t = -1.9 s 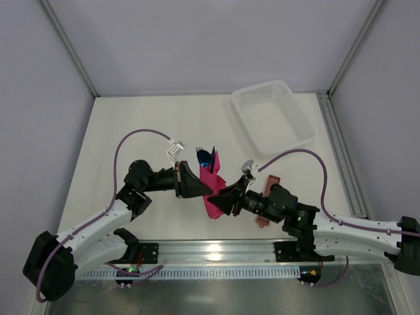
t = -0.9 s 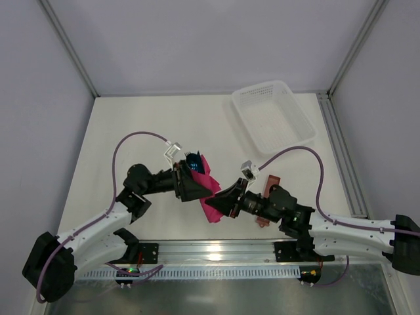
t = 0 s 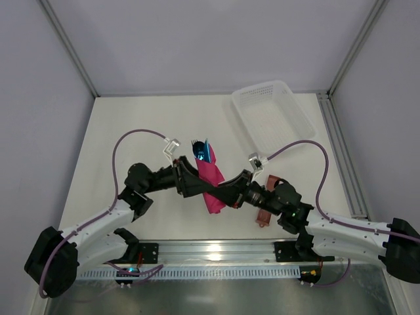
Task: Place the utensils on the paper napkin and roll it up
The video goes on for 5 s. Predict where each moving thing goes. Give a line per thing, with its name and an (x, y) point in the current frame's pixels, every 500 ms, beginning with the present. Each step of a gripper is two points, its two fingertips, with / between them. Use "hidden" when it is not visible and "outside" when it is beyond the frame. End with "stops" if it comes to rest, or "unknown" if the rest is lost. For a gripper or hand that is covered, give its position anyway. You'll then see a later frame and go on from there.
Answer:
robot's right gripper: (208, 190)/(209, 188) (208, 191)/(209, 190) (208, 191)/(209, 190) (209, 192)/(209, 190) (230, 181)/(232, 179) (215, 183)/(219, 180) (213, 181)/(218, 178) (219, 176)/(223, 174) (214, 178)/(218, 177) (217, 180)/(221, 178) (214, 182)/(218, 181)

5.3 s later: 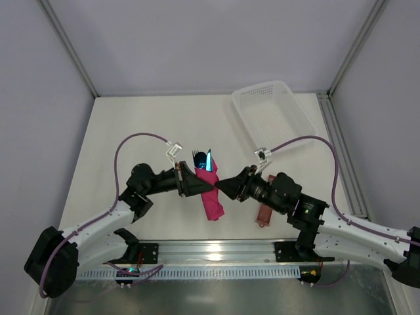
robot's left gripper: (213, 186)/(213, 187) (213, 186)/(213, 187) (213, 186)/(214, 187) (214, 186)/(214, 187) (213, 186)/(213, 187) (213, 190)/(213, 191) (214, 191)/(214, 192) (215, 190)/(215, 191) (216, 190)/(215, 195) (217, 190)/(216, 195) (219, 191)/(218, 193)
robot's right gripper: (215, 183)/(220, 182) (215, 185)/(219, 184) (211, 184)/(215, 182) (210, 184)/(214, 182) (209, 183)/(212, 182) (212, 184)/(213, 183) (210, 184)/(212, 183) stops

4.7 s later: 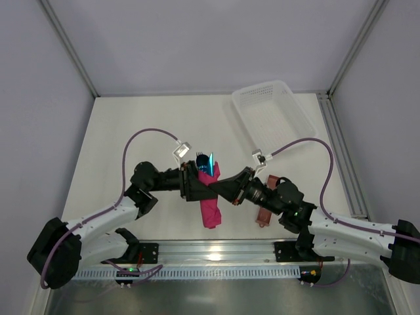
pink napkin roll with blue utensils: (209, 190) (211, 186) (212, 183) (214, 179) (215, 177) (214, 175) (213, 172) (212, 170) (212, 169) (212, 168) (215, 169)
robot's left gripper: (219, 190)/(217, 194) (219, 193)/(219, 194) (221, 190)/(221, 191) (223, 184)/(223, 184) (224, 180)/(224, 181) (224, 178)/(224, 178) (223, 177)/(223, 178) (222, 174)/(222, 174) stops
robot's right gripper: (209, 184)/(209, 184) (211, 185)/(213, 183) (219, 196)/(223, 190) (214, 202)/(217, 197) (213, 203)/(214, 200) (210, 210)/(212, 202) (208, 205)/(208, 203) (214, 193)/(218, 185) (207, 188)/(210, 183) (209, 185)/(210, 184) (212, 186)/(212, 185)

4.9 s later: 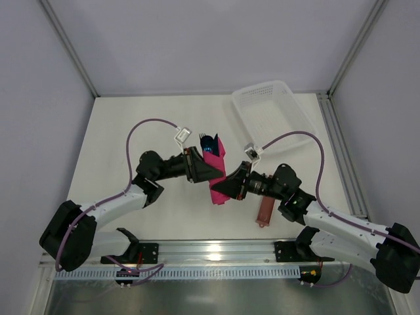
pink napkin roll with blue utensils: (215, 169) (216, 168) (220, 165) (226, 152) (229, 129) (233, 121) (223, 126) (215, 133) (214, 138) stops
white plastic basket: (274, 117) (274, 117) (274, 117) (274, 117) (274, 117) (250, 122) (225, 133) (218, 138) stops
robot's left gripper: (223, 171)/(223, 172) (222, 171)/(222, 173) (224, 169)/(225, 169) (232, 156)/(233, 156) (234, 129)/(234, 128) (239, 122)/(239, 121) (226, 125)/(227, 124) (217, 136)/(218, 134) (218, 137)/(219, 135) (216, 142)/(217, 140) (215, 144)/(218, 140)
robot's right gripper: (212, 186)/(212, 185) (213, 186)/(213, 185) (215, 183)/(216, 181) (255, 152)/(262, 153) (296, 139)/(305, 148) (290, 139)/(291, 140) (254, 147)/(255, 148) (248, 150)/(249, 151) stops

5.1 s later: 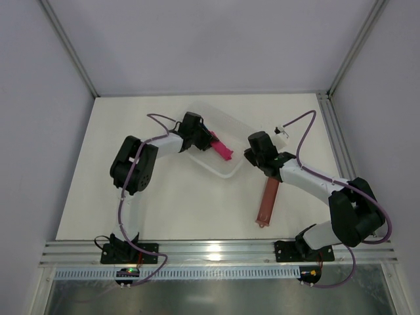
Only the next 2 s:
pink napkin roll with blue utensils: (215, 140) (218, 140) (243, 131) (259, 131) (259, 131)
white plastic basket: (216, 140) (219, 138) (244, 125) (260, 125) (260, 125)
robot's left gripper: (214, 144)/(218, 140) (207, 147)/(213, 141) (211, 131)/(219, 123) (204, 143)/(214, 137) (186, 144)/(204, 139)
robot's right gripper: (248, 152)/(249, 153) (250, 152)/(251, 153) (275, 145)/(276, 146) (291, 147)/(296, 154) (291, 132)/(309, 148)

